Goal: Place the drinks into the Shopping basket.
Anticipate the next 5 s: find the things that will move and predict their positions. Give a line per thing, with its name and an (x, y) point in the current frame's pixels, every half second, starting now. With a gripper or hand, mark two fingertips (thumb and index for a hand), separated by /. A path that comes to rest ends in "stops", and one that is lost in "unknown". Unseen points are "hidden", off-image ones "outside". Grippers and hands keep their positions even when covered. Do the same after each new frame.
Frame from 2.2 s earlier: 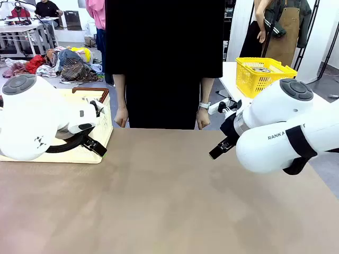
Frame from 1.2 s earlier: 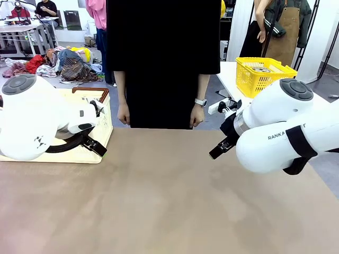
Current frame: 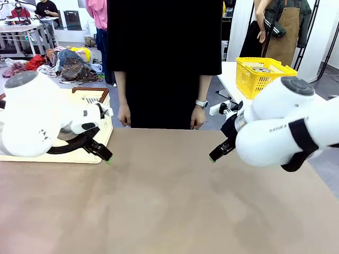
green soda can: (256, 79) (256, 79) (256, 79) (256, 79) (256, 79) (256, 79) (256, 79) (256, 72) (256, 56) (251, 60) (226, 108)
hand on the left: (130, 126)/(126, 125) (130, 126)/(126, 125) (130, 126)/(126, 125) (130, 125)/(126, 124) (146, 126)/(142, 126) (163, 126)/(159, 128) (171, 127)/(167, 129) (173, 128)/(170, 130) (170, 128)/(167, 130) (159, 128)/(156, 129) (141, 125)/(137, 125)
hand on the right: (192, 129)/(195, 128) (192, 129)/(195, 128) (192, 128)/(195, 128) (192, 128)/(195, 128) (200, 110)/(205, 110) (208, 91)/(214, 93) (234, 76)/(240, 77) (252, 63)/(259, 62) (252, 51)/(260, 49) (247, 54)/(258, 53) (222, 94)/(233, 99)
robot's left gripper: (107, 159)/(90, 149) (104, 139)/(90, 143) outside outside stops
robot's right gripper: (229, 148)/(211, 159) (245, 140)/(229, 133) outside outside outside stops

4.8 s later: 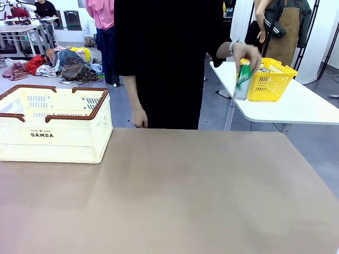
green soda can: (243, 81) (201, 148) (197, 161) stops
hand on the left: (146, 127)/(142, 127) (133, 122)/(130, 122) (132, 121)/(129, 120) (137, 123)/(133, 122) (141, 124)/(137, 124) (145, 126)/(141, 125) (143, 126)/(140, 125) (142, 126)/(139, 125) (146, 125)/(142, 126) (161, 128)/(157, 130) (170, 128)/(166, 130)
hand on the right: (238, 70)/(253, 72) (197, 131)/(204, 139) (193, 144)/(199, 157) (199, 140)/(204, 148) (204, 135)/(209, 139) (210, 130)/(215, 130) (205, 128)/(209, 128) (200, 126)/(203, 127) (201, 122)/(204, 123) (206, 108)/(210, 109) (223, 81)/(228, 82)
robot's left gripper: outside outside outside outside outside outside (119, 123)/(105, 133) (147, 143)/(131, 147) (154, 127)/(135, 136) (202, 117)/(177, 123) (215, 125)/(189, 127)

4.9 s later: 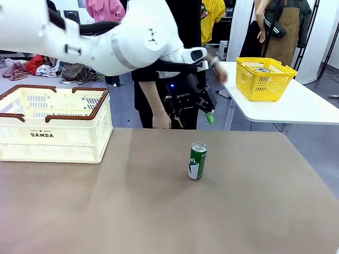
green soda can: (197, 161) (197, 161) (197, 161) (196, 158) (192, 144) (188, 129) (84, 106) (25, 111) (23, 107) (30, 99) (37, 92)
green soda can: (262, 79) (262, 79) (262, 74) (262, 50) hidden hidden (168, 137) (174, 154) (176, 160) (176, 161) (176, 163)
hand on the left: (170, 128)/(166, 130) (167, 127)/(164, 129) (168, 125)/(165, 127) (181, 118)/(176, 122) (178, 114)/(175, 119) (175, 109)/(173, 115) (174, 126)/(163, 138) (180, 149)/(166, 158) (183, 154)/(166, 163) (184, 155)/(166, 165) (185, 156)/(165, 167)
hand on the right: (219, 82)/(224, 83) (241, 75)/(246, 75) (258, 65)/(265, 64) (255, 53)/(262, 48) (235, 79)/(240, 77) (214, 105)/(217, 106) (204, 117)/(206, 118) (203, 119)/(205, 120) stops
robot's left gripper: (212, 123)/(187, 125) (209, 137)/(184, 135) (209, 147)/(184, 142) (211, 157)/(187, 153) (206, 157)/(191, 153) (200, 133)/(185, 129) (113, 95)/(93, 93) (17, 91)/outside (23, 92)/outside (9, 66)/outside (42, 83)/(27, 84)

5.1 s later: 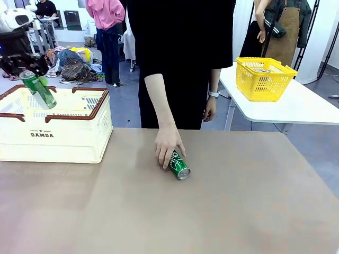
green soda can: (38, 90) (43, 95) (48, 101) (51, 116) (53, 125) (55, 129) stops
hand on the left: (185, 156)/(165, 168) (164, 136)/(153, 140) (147, 120)/(142, 119) (143, 122)/(139, 122) (142, 123)/(138, 123) (142, 122)/(138, 123) (138, 120)/(135, 121) (137, 121)/(133, 121) (136, 123)/(132, 122) stops
hand on the right: (204, 120)/(207, 121) (202, 123)/(206, 124) (201, 125)/(205, 126) (201, 127)/(206, 128) (202, 127)/(207, 128) (203, 126)/(206, 128) (198, 125)/(202, 126) (196, 124)/(199, 125) stops
robot's left gripper: (45, 85)/(31, 85) (48, 87)/(33, 87) (57, 95)/(43, 95) (60, 114)/(47, 113) (61, 122)/(48, 121) (62, 123)/(46, 122) (63, 105)/(41, 103) (48, 65)/(26, 68) (13, 102)/outside outside outside

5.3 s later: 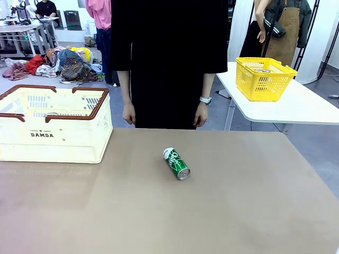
hand on the left: (134, 124)/(131, 124) (135, 126)/(131, 126) (135, 126)/(132, 126) (136, 126)/(132, 126) (136, 126)/(132, 126) (136, 126)/(132, 126) (136, 126)/(132, 126) (136, 126)/(132, 126) (136, 126)/(132, 126) (148, 127)/(145, 128) (162, 128)/(158, 129)
hand on the right: (194, 125)/(198, 126) (194, 127)/(198, 128) (194, 127)/(198, 128) (194, 126)/(198, 128) (194, 126)/(197, 128) (194, 126)/(197, 128) (194, 126)/(198, 127) (194, 126)/(198, 127) (195, 125)/(198, 127) (199, 119)/(202, 120) (234, 73)/(239, 71)
robot's left gripper: outside outside outside outside outside (120, 98)/(94, 107) (152, 130)/(125, 131) (148, 122)/(121, 124) (185, 156)/(159, 157) (192, 149)/(167, 149) (190, 145)/(166, 145)

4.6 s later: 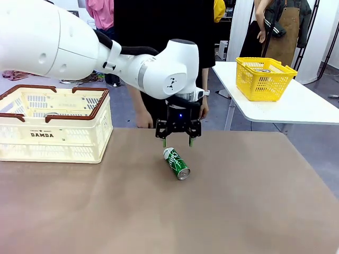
blue Pocari Sweat can: (258, 81) (258, 81) (258, 81) (260, 65) (252, 73) (236, 104) (220, 135) (221, 152) (222, 155) stops
hand on the left: (151, 128)/(148, 129) (165, 128)/(161, 129) (168, 128)/(164, 130) (164, 128)/(160, 129) (156, 126)/(153, 128) (148, 125)/(144, 126) (139, 124)/(135, 124) (136, 122)/(132, 123) (137, 124)/(133, 124) (140, 125)/(136, 125) (143, 126)/(140, 125)
hand on the right: (200, 117)/(203, 119) (243, 62)/(248, 59) (255, 67)/(260, 67) (255, 59)/(262, 60) (247, 67)/(255, 70) (231, 94)/(240, 101) (215, 121)/(226, 131) (215, 138)/(226, 150) (228, 123)/(243, 131) (214, 121)/(221, 124) (206, 125)/(210, 126)
robot's left gripper: (190, 145)/(166, 145) (191, 145)/(167, 146) (184, 142)/(165, 150) (181, 148)/(165, 157) (182, 159)/(165, 168) (185, 130)/(166, 141) (134, 109)/(106, 127) (62, 142)/(30, 169) (77, 141)/(47, 167) (138, 134)/(111, 150) (179, 146)/(156, 155)

